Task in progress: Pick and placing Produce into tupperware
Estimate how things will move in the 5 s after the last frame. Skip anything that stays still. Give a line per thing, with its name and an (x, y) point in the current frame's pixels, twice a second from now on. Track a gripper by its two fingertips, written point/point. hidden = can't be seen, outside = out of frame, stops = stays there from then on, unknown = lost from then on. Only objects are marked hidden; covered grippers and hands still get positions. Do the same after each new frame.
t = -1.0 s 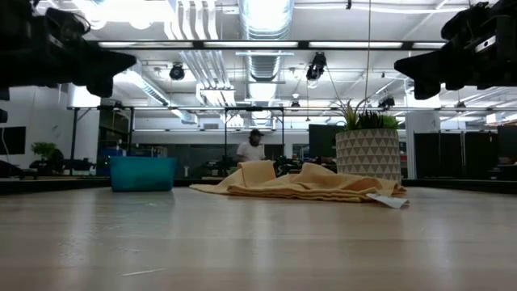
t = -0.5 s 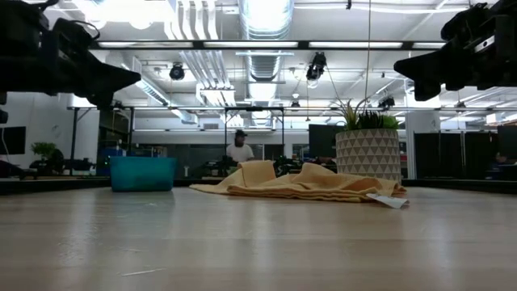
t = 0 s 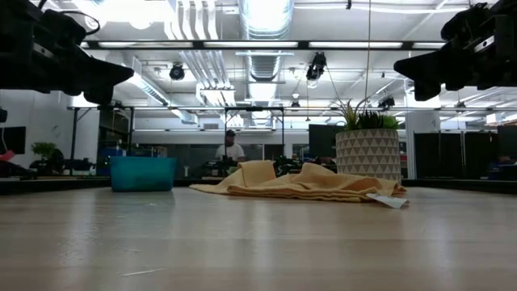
robot's right gripper: (393, 67)/(393, 67) (394, 74)/(394, 74) (406, 59)/(406, 59) stops

